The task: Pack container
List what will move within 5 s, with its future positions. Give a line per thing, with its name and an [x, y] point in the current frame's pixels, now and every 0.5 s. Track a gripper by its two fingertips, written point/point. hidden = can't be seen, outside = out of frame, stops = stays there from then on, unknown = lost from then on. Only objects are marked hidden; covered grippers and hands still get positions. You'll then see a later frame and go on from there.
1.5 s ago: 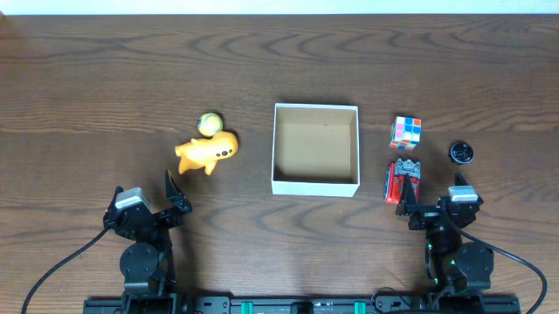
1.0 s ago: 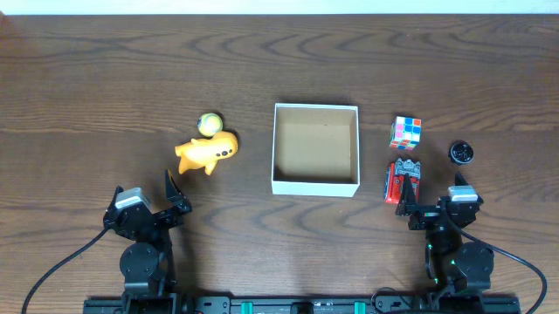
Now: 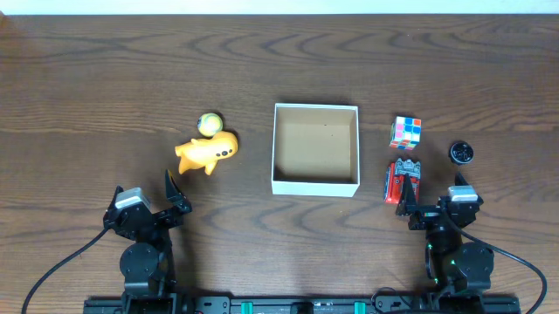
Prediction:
robot's right gripper: [407, 175]/[455, 174] [407, 175]/[455, 174] [407, 175]/[455, 174] [407, 173]/[455, 171] [425, 149]/[480, 148] [403, 145]/[451, 144] [393, 161]/[436, 163] [388, 174]/[430, 178] [390, 177]/[430, 180] [393, 179]/[426, 182] [397, 178]/[420, 180]

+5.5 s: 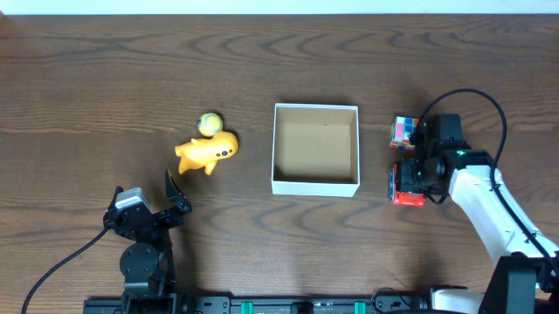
red toy truck: [407, 182] [401, 162] [374, 139] [345, 136] [331, 144] [334, 151] [337, 157] [337, 159] stops
robot's right gripper: [398, 179]/[421, 180] [393, 161]/[416, 162] [364, 131]/[388, 128] [330, 133]/[354, 131] [315, 144]/[339, 142] [323, 148]/[346, 147] [325, 151]/[348, 151] [326, 156]/[349, 157] [327, 161]/[350, 161] [324, 161]/[352, 162] [321, 156]/[350, 157]

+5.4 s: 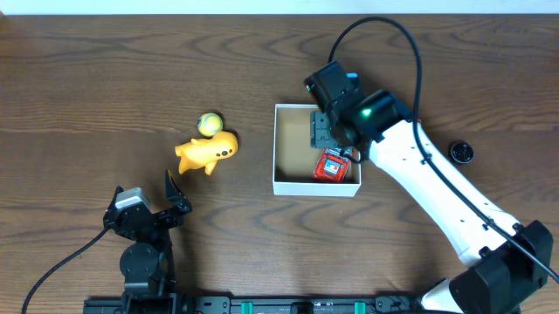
robot's right gripper: [322, 129]/[352, 129] [328, 154]/[351, 155] [326, 156]/[348, 158] [327, 163]/[343, 166] [330, 168]/[344, 169] [332, 168]/[346, 168] [328, 169]/[354, 170] [318, 147]/[350, 146] [372, 114]/[411, 119] [401, 119]/[437, 129] [395, 113]/[436, 123]

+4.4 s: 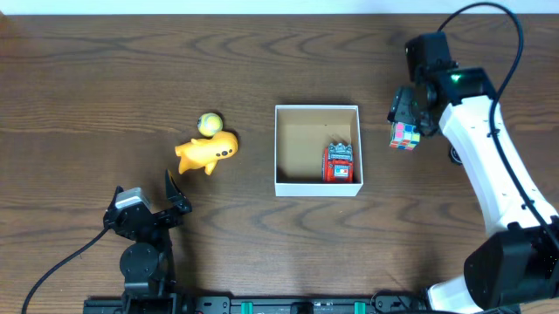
multicolored puzzle cube: [405, 133] [405, 133] [405, 133] hidden hidden hidden [411, 127] [409, 118] [362, 112] [346, 120] [334, 127]
robot's right gripper: [403, 114]/[440, 124] [398, 116]/[437, 126] [393, 116]/[434, 124] [387, 128]/[425, 130] [393, 129]/[425, 130] [391, 137]/[419, 136] [399, 128]/[423, 127] [394, 120]/[419, 118] [350, 119]/[374, 111] [321, 129]/[343, 120] [324, 132]/[346, 124]

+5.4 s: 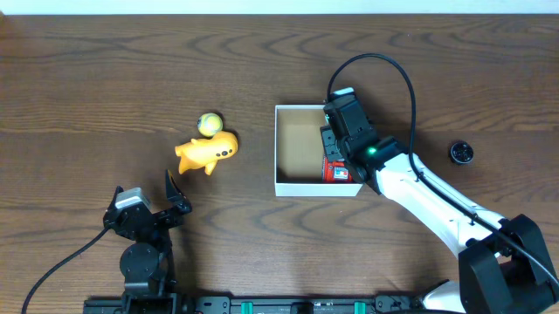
robot's right gripper: [329, 131]/[352, 126] [331, 133]/[354, 129] [325, 132]/[357, 128] [329, 131]/[361, 126] [428, 118]/[468, 131] [477, 138]/[512, 163] [454, 149]/[487, 171] [442, 144]/[475, 165] [449, 149]/[466, 159] [437, 140]/[455, 149] [385, 99]/[408, 100]

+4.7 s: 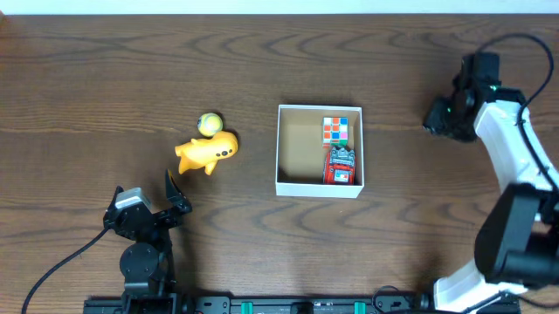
robot's left gripper: [121, 187]/[166, 173] [121, 187]/[166, 173] [121, 187]/[166, 173] [121, 187]/[166, 173] [121, 187]/[166, 173] [121, 187]/[166, 173] [121, 187]/[166, 173] [121, 187]/[166, 173] [121, 187]/[166, 173] [144, 184]/[189, 179] [143, 162]/[190, 156]
robot's right gripper: [427, 117]/[447, 125] [351, 107]/[375, 102] [325, 122]/[347, 114] [330, 126]/[352, 118] [333, 129]/[355, 123] [330, 129]/[357, 121] [351, 100]/[385, 96] [414, 101]/[465, 109] stops

